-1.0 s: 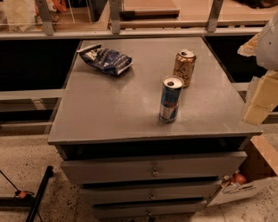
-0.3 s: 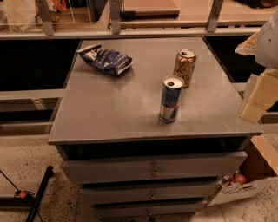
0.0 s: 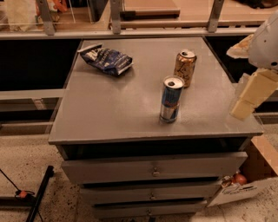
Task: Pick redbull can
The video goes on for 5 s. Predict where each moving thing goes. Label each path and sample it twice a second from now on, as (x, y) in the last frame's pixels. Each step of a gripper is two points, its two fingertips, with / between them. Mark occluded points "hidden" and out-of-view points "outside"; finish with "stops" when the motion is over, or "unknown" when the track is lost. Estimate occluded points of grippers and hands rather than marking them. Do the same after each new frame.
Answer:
blue and silver Red Bull can: (171, 99) (171, 99) (171, 99) (171, 99) (171, 99) (171, 99) (171, 99) (171, 99) (169, 100) (165, 103) (162, 104)
robot gripper: (227, 53)/(230, 113) (207, 57)/(207, 114) (193, 60)/(192, 115) (186, 61)/(185, 116) (181, 63)/(179, 119) (176, 66)/(175, 120) (173, 67)/(173, 122) (169, 68)/(170, 123) (162, 72)/(161, 119) (153, 81)/(154, 110) (147, 85)/(148, 106)

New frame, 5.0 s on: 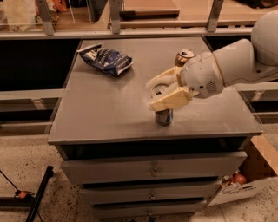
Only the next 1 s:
blue and silver Red Bull can: (162, 104) (162, 103) (165, 97)
robot gripper: (147, 85)/(148, 106) (146, 84)/(146, 101) (150, 79)/(149, 92)

